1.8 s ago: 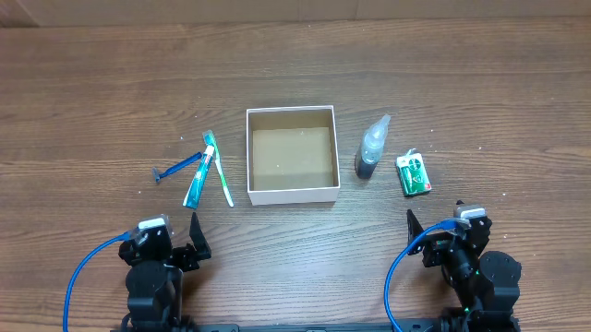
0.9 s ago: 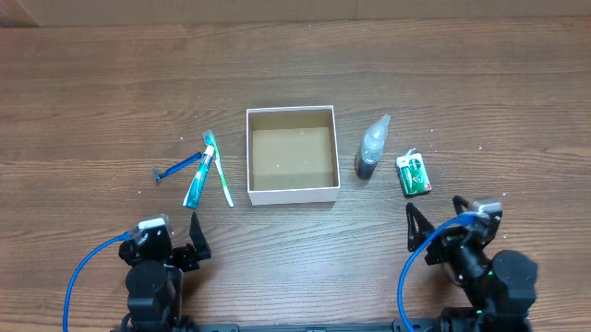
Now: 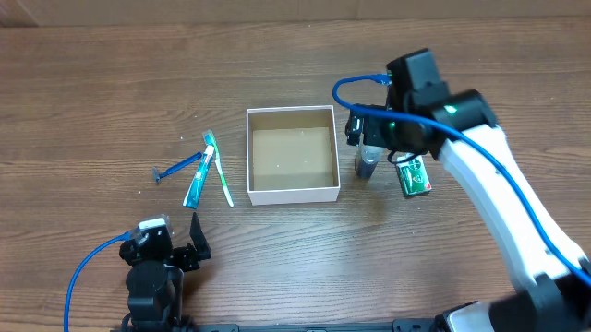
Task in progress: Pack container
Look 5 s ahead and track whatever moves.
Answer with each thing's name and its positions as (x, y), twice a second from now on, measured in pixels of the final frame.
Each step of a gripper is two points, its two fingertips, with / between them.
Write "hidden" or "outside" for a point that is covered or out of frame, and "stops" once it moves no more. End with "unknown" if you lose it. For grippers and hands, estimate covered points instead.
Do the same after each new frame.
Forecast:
clear pump bottle: (371, 148) (371, 148) (372, 149) (368, 145) (352, 139) (335, 138) (332, 137) (291, 170) (289, 179) stops
green soap packet: (414, 174) (414, 174) (414, 174) (414, 174) (414, 174) (414, 174) (414, 174) (414, 174) (414, 174) (414, 174) (404, 163)
robot's right gripper: (351, 133)/(398, 135) (360, 136)/(396, 142) (370, 141)/(392, 144) (382, 148)/(400, 150) (358, 120)/(376, 119) (331, 107)/(348, 105) (321, 109)/(335, 108) (315, 102)/(328, 101) (399, 121)/(444, 133) (394, 174)/(436, 179) (408, 189)/(428, 191)

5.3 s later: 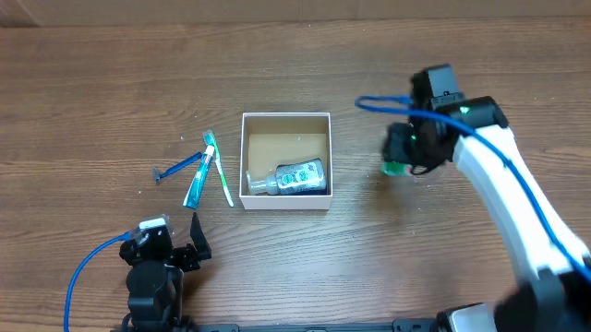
green soap packet: (397, 155) (303, 152) (304, 171) stops
blue razor: (176, 168) (176, 168) (176, 168) (176, 168) (176, 168) (177, 168) (178, 166) (197, 148) (273, 149) (266, 150) (266, 150)
robot's left gripper: (146, 225)/(194, 215) (146, 225)/(194, 215) (166, 221)/(211, 215) (133, 163)/(184, 150) (133, 168)/(176, 165) (160, 167)/(192, 173) (179, 173)/(182, 174) (194, 127)/(194, 127) (249, 133)/(275, 137) (186, 153)/(215, 149) (189, 173)/(209, 173)
robot's right gripper: (386, 153)/(408, 154) (290, 164)/(320, 154) (401, 114)/(445, 134) (430, 114)/(470, 140) stops

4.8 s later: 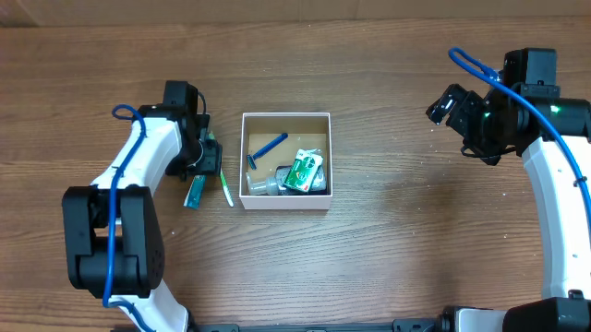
teal toothpaste tube: (199, 178) (197, 177) (224, 137) (286, 161) stops
green and white toothbrush: (219, 168) (219, 168) (219, 168) (219, 168) (219, 168) (219, 168) (219, 160) (229, 124) (257, 148) (274, 161) (274, 161)
robot's left gripper: (189, 169)/(216, 169) (198, 174)/(201, 174) (230, 124)/(233, 124) (248, 144)/(270, 154) (203, 163)/(227, 158) (209, 168)/(225, 164) (217, 171)/(218, 171) (252, 97)/(252, 97) (267, 139)/(287, 157) (138, 102)/(199, 98) (91, 125)/(151, 107)

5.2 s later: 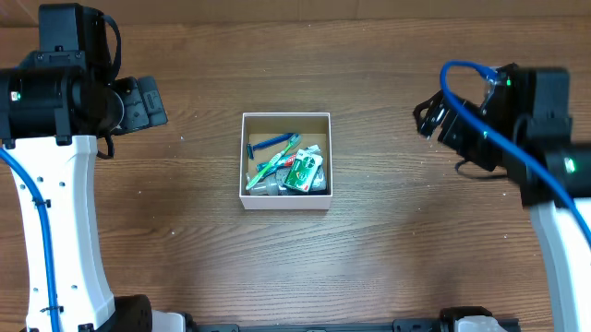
robot's left gripper: (91, 125)/(151, 107) (91, 126)/(151, 107) (91, 125)/(151, 107) (91, 126)/(151, 107) (67, 131)/(135, 114) (134, 211)/(186, 204) (153, 224)/(202, 220) stops
robot's right gripper: (417, 115)/(462, 135) (428, 171)/(475, 178) (413, 208)/(455, 212) stops

